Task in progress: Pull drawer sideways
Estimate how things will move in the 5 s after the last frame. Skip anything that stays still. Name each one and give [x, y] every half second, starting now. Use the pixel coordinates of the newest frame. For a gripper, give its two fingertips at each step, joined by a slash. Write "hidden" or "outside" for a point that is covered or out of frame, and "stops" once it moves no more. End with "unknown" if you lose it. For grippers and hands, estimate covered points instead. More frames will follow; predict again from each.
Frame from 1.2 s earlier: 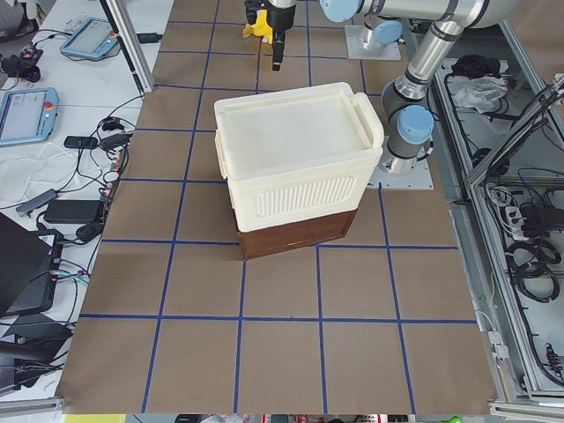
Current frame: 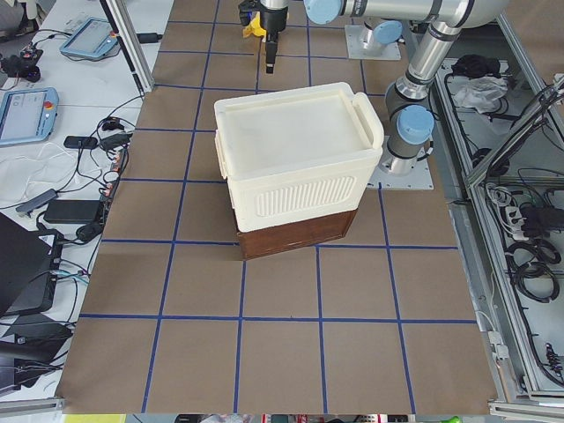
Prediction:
black two-finger gripper: [270, 72]/[271, 67] [268, 87]/[269, 82] [266, 102]/[267, 97] [264, 117]/[265, 112] [265, 129]/[266, 123] [265, 140]/[266, 134] [266, 148]/[267, 142] [267, 155]/[268, 149] stops

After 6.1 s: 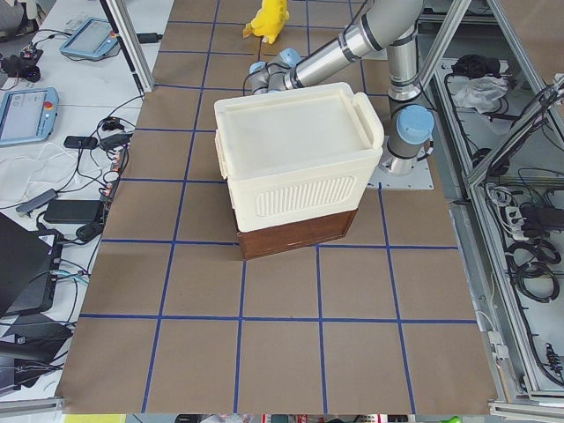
black two-finger gripper: [269, 154]/[269, 150] [268, 154]/[268, 150] [268, 154]/[268, 150] [267, 153]/[267, 149] [266, 151]/[266, 148] [265, 147]/[265, 143] [265, 142]/[265, 139] [265, 140]/[265, 136] [264, 137]/[264, 133] [264, 135]/[264, 130] [262, 133]/[262, 127]

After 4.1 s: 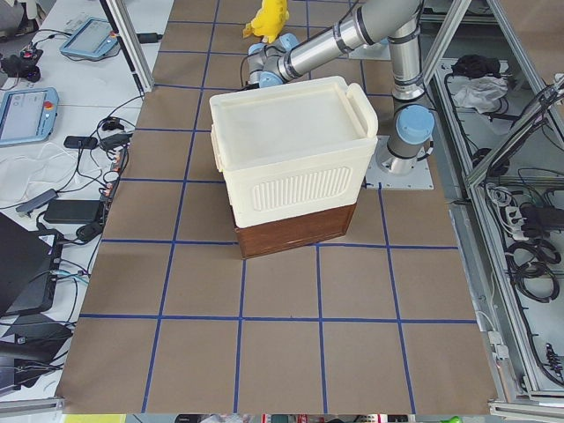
black two-finger gripper: [264, 137]/[264, 132] [263, 134]/[263, 129] [262, 132]/[262, 127] [261, 129]/[261, 123] [260, 126]/[260, 120] [258, 120]/[259, 115] [256, 113]/[257, 108] [262, 91]/[263, 86] [269, 67]/[269, 62] [272, 60]/[273, 55] [274, 61]/[276, 56]

